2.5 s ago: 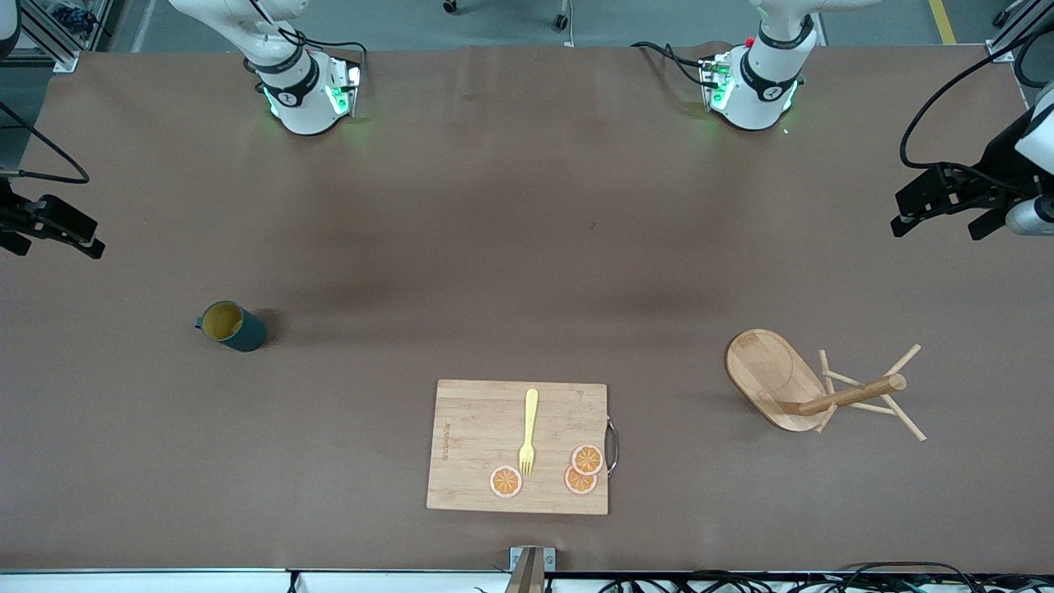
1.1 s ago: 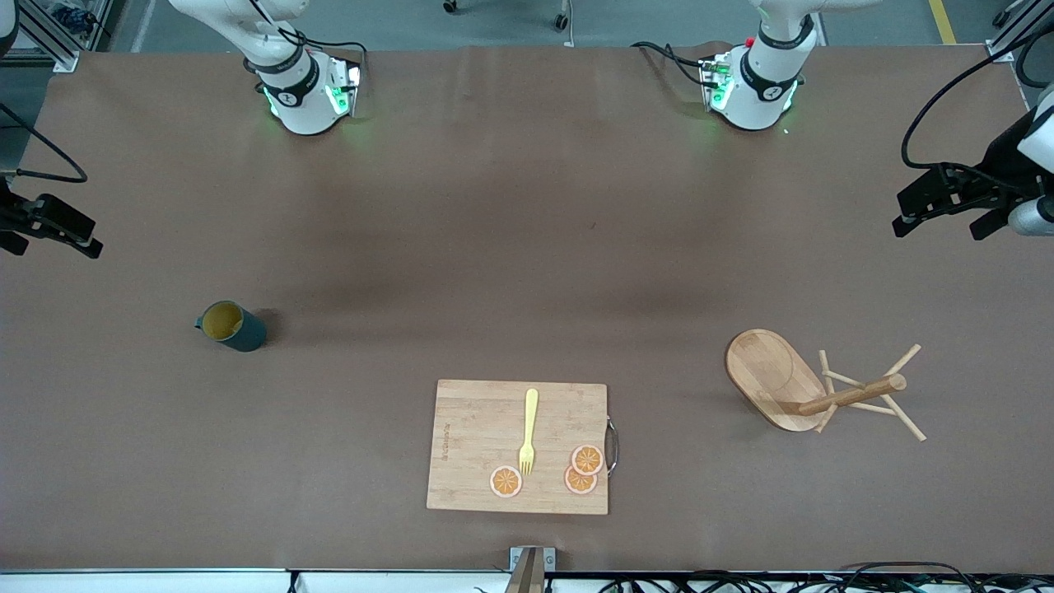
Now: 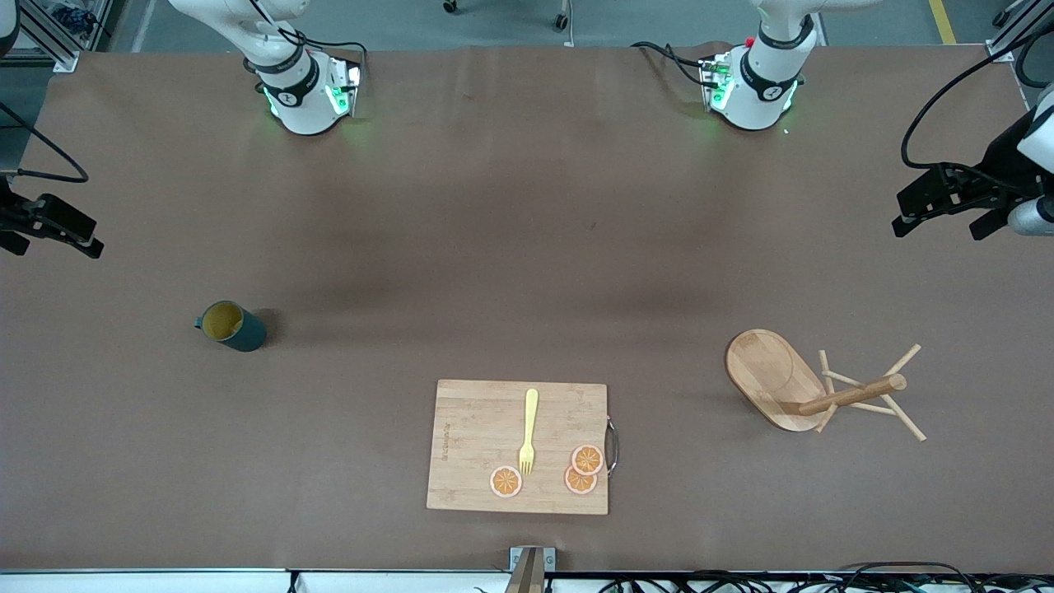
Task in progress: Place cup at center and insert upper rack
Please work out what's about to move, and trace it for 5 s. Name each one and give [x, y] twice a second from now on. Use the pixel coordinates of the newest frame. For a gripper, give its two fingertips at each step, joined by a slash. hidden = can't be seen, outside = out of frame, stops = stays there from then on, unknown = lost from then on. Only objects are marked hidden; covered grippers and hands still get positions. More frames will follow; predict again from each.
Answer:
dark teal mug: [232, 326] [232, 326] [232, 326] [232, 326] [234, 326] [234, 326] [237, 328] [241, 330] [303, 331] [398, 320] [513, 289]
robot's right gripper: [27, 249]/[96, 251] [34, 251]/[102, 254] [110, 286]/[168, 287] [184, 323]/[234, 321] [217, 316]/[262, 316] [223, 317]/[265, 317] [236, 320]/[264, 319] [250, 324]/[252, 324] [293, 337]/[295, 336] [420, 300]/[422, 300] [519, 278]/[521, 278]

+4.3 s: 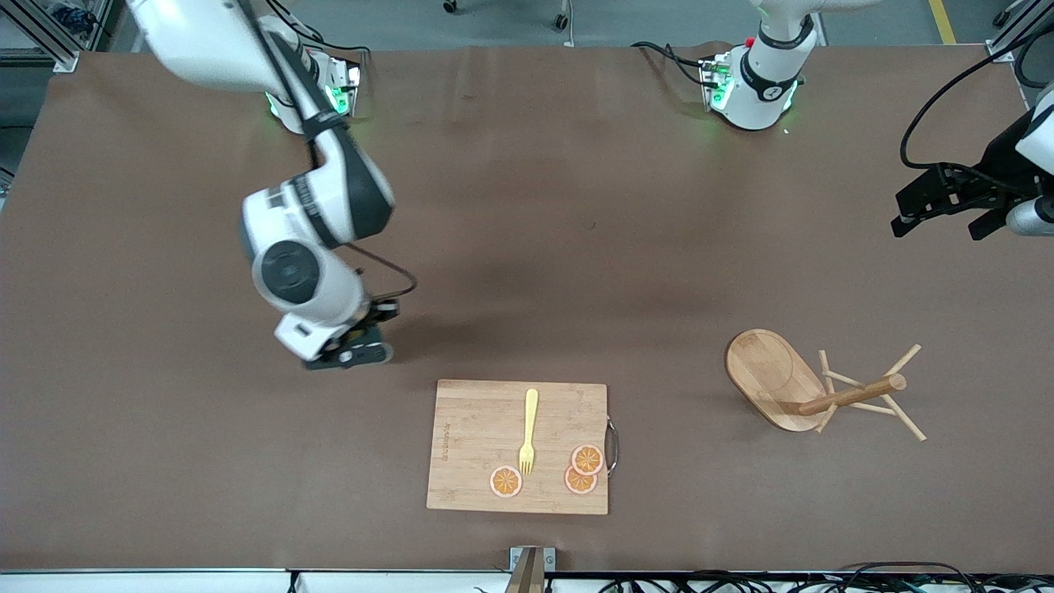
dark teal mug: [359, 331] [474, 300] [529, 281] [546, 271] [562, 261] stops
robot's left gripper: [897, 232]/[968, 235] [897, 232]/[968, 235] [897, 232]/[968, 235] [897, 232]/[968, 235] [897, 232]/[968, 235] [897, 232]/[969, 235] [878, 230]/[949, 235] [718, 199]/[785, 204] [591, 166]/[652, 165] [508, 179]/[560, 171] [499, 195]/[543, 186]
robot's right gripper: [373, 318]/[375, 317] [497, 287]/[499, 287] [548, 267]/[550, 267] [578, 251]/[580, 251] [577, 250]/[593, 252] [498, 245]/[551, 258] [227, 301]/[282, 319] [81, 309]/[141, 328] outside/[64, 295] [2, 278]/[68, 286] [35, 251]/[99, 256]

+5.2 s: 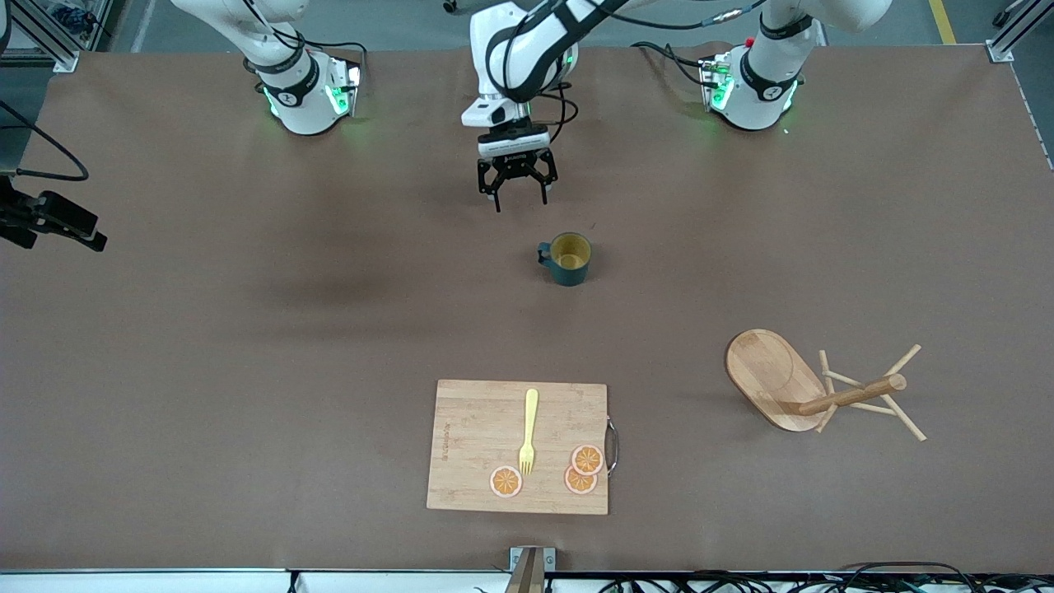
robot's left gripper: [500, 209]/[543, 202] [496, 220]/[537, 217] [500, 221]/[541, 218] [512, 229]/[552, 224] [512, 236]/[551, 233] [508, 241]/[543, 240] [514, 249]/[549, 249] [514, 254]/[547, 255] [513, 258]/[546, 259] [514, 261]/[543, 262] [521, 264]/[538, 265]

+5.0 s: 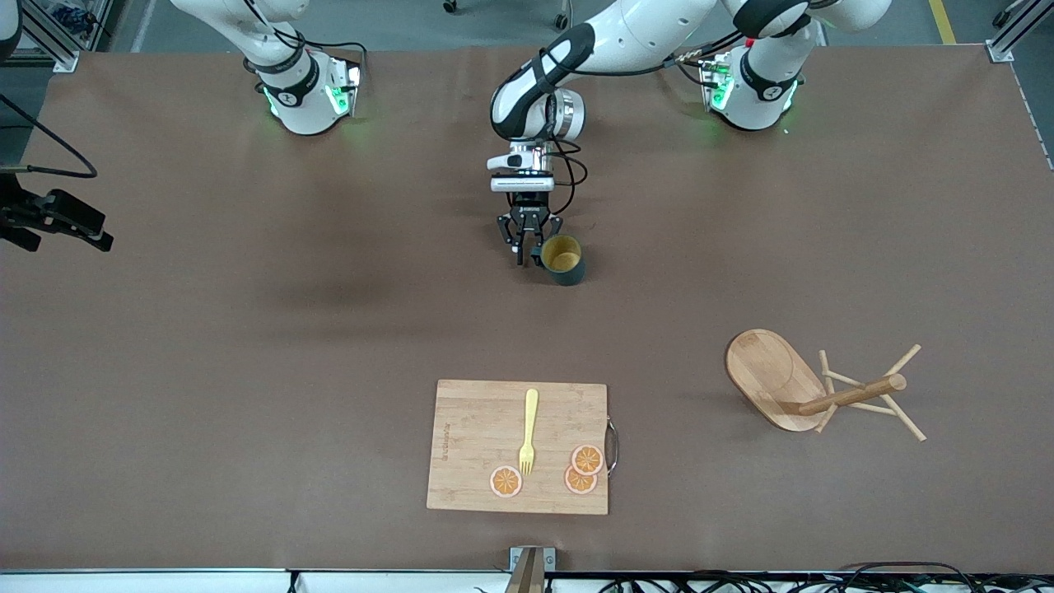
dark teal mug: [562, 259] [556, 257] [550, 259] [563, 259] [591, 283] [621, 307] [665, 324] [740, 360] [771, 383] [780, 368] [787, 360]
robot's left gripper: [521, 264]/[538, 265] [528, 266]/[530, 266] [520, 269]/[522, 269] [521, 272]/[524, 271] [548, 299]/[550, 298] [581, 330]/[582, 328] [644, 353]/[644, 351] [750, 402]/[748, 400] [784, 424]/[783, 422] [790, 402]/[788, 400] [790, 393]/[789, 391]

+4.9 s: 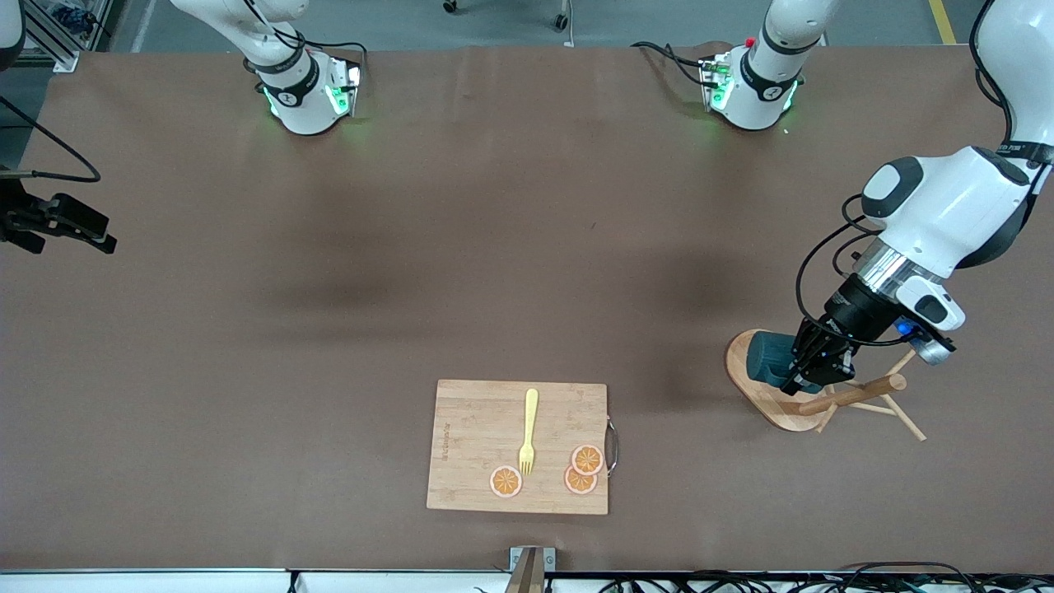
dark teal mug: [784, 359] [796, 362] [808, 366] [820, 372] stops
robot's left gripper: [787, 393]/[786, 391] [794, 394]/[793, 392] [821, 401]/[820, 399] [831, 405]/[830, 403] [839, 408]/[835, 403] [859, 420]/[838, 389] [879, 408]/[880, 374] [898, 376]/[938, 353] [909, 311]/[975, 305] [870, 293]/[939, 290] [888, 279]/[953, 274]

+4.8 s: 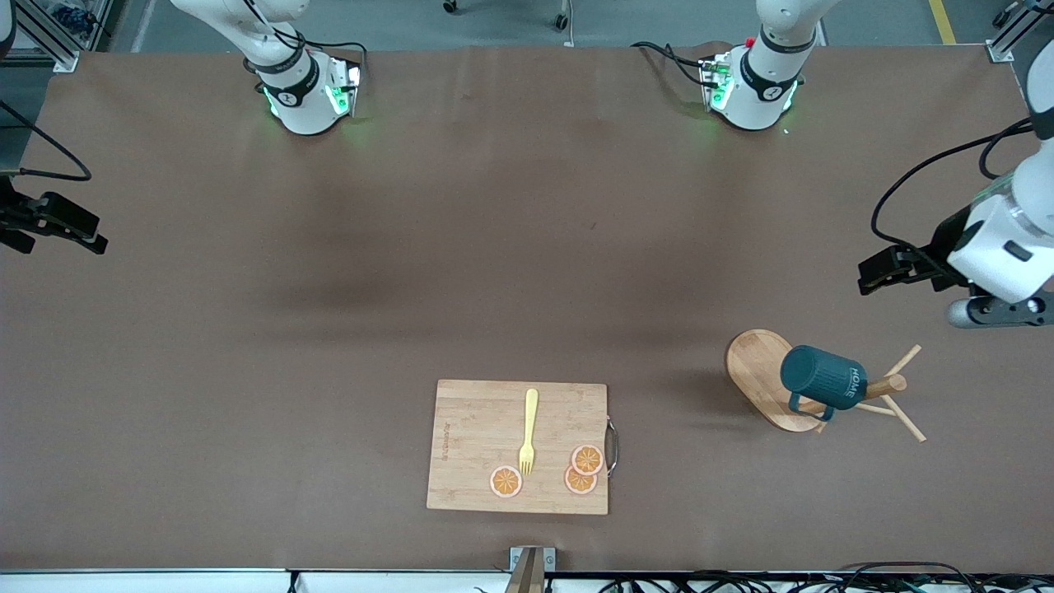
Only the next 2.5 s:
robot's left gripper: [863, 288]/[930, 285] [923, 246]/[991, 240] [917, 208]/[987, 204] [903, 199]/[974, 198] [909, 199]/[980, 196] [907, 208]/[977, 205]

